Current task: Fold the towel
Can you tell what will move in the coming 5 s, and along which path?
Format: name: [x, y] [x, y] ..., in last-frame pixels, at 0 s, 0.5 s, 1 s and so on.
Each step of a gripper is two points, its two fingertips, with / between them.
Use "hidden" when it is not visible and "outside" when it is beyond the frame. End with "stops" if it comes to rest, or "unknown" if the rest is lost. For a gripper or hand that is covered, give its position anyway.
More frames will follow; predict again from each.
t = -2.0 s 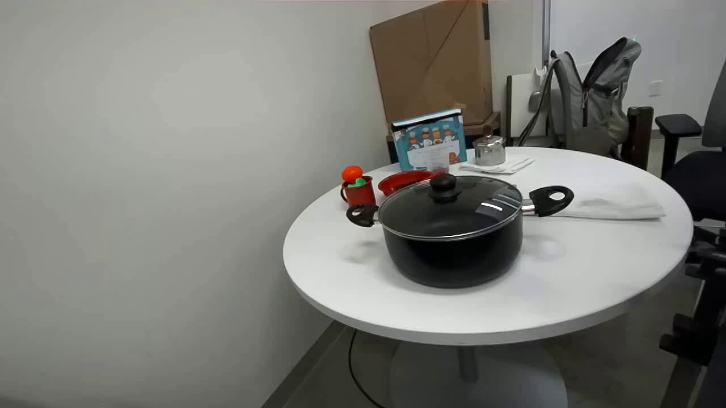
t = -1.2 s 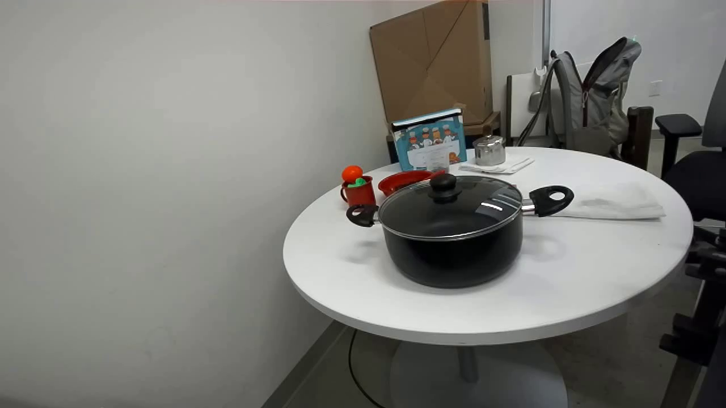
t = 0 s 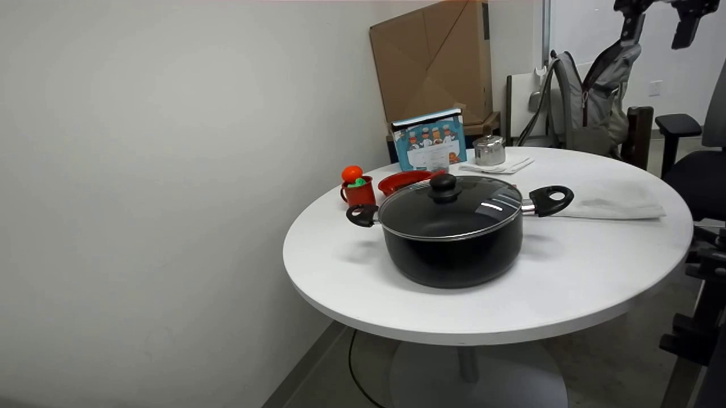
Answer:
gripper: [679, 50]/[632, 49] [685, 101]/[637, 107] [697, 120]/[647, 130] [684, 141]/[638, 152] [660, 153]/[617, 163] [671, 162]/[628, 171] [668, 169]/[625, 177] [664, 179]/[623, 187] [644, 191]/[624, 195] [625, 194]/[623, 194] [638, 184]/[635, 184]

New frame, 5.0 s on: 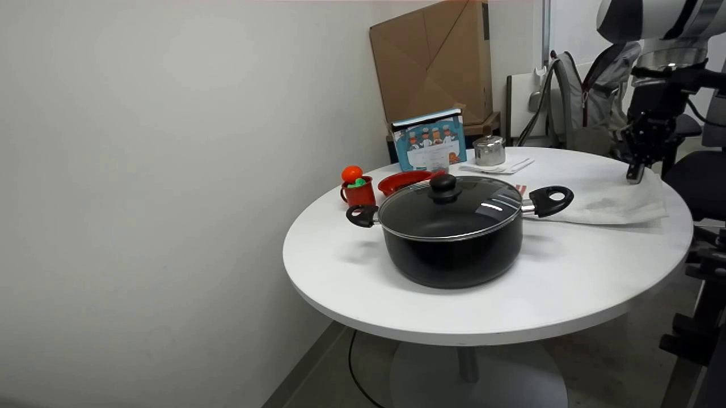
white towel: [584, 201] [570, 189] [556, 177] [541, 167] [526, 172] [510, 177] [498, 183] [493, 191] stops
gripper: [638, 184]/[635, 184] [625, 164]/[622, 164] [583, 141]/[580, 140] [569, 119]/[566, 118] [557, 130]/[554, 129] [509, 126]/[506, 125] [483, 151]/[479, 150] [478, 171]/[474, 170] [474, 173]/[452, 168] [461, 165]/[429, 159] [488, 122]/[453, 120]

